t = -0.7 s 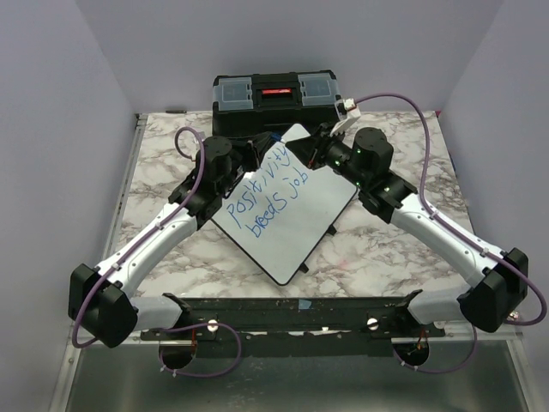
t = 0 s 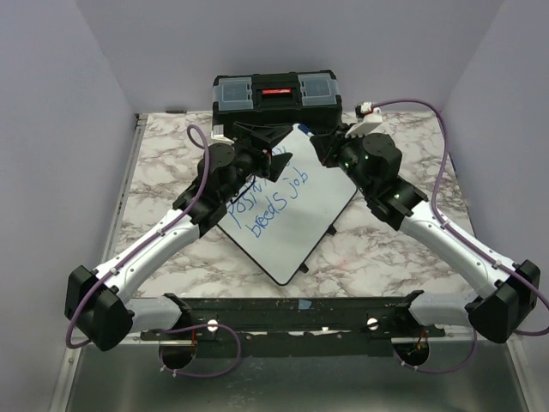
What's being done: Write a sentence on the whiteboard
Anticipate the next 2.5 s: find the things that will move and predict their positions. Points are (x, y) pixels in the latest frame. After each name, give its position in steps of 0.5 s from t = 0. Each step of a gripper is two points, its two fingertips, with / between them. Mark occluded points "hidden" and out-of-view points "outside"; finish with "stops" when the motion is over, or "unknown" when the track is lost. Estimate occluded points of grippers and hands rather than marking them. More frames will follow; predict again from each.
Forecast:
blue-capped whiteboard marker: (319, 143) (340, 149) hidden hidden (358, 238) (358, 238)
robot's left gripper: (291, 153)/(291, 128) (279, 152)/(286, 134) (241, 147)/(257, 137) (210, 148)/(231, 138) (194, 151)/(216, 140) (167, 162)/(193, 149)
robot's right gripper: (314, 137)/(316, 137) (349, 160)/(351, 160) (357, 214)/(359, 215) (356, 220)/(371, 232) (356, 199)/(380, 214) (357, 170)/(385, 182)

